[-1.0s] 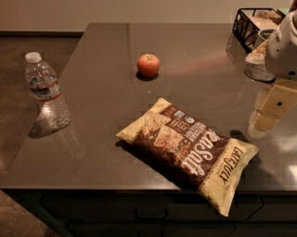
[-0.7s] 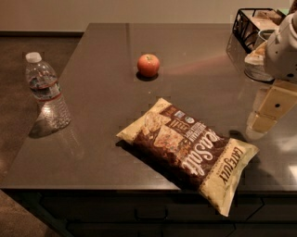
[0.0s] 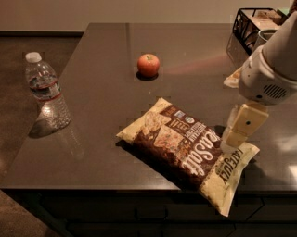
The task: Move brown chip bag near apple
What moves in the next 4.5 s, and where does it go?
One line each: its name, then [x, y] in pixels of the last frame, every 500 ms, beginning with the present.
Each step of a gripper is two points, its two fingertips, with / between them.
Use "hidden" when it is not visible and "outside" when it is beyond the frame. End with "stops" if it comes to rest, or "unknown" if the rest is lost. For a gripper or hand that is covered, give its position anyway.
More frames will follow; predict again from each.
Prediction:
brown chip bag: [187, 149] [187, 149] [185, 147] [182, 142] [180, 129] [179, 114] [183, 95] [180, 86] [183, 83] [184, 89]
robot gripper: [226, 150]/[225, 83] [206, 164]/[210, 99] [193, 169]/[199, 109] [184, 162]/[190, 114] [182, 142]/[187, 114] [182, 121]/[185, 108] [184, 99]/[186, 89] [180, 89]/[182, 80] [182, 85]/[184, 76] [182, 88]/[186, 69]

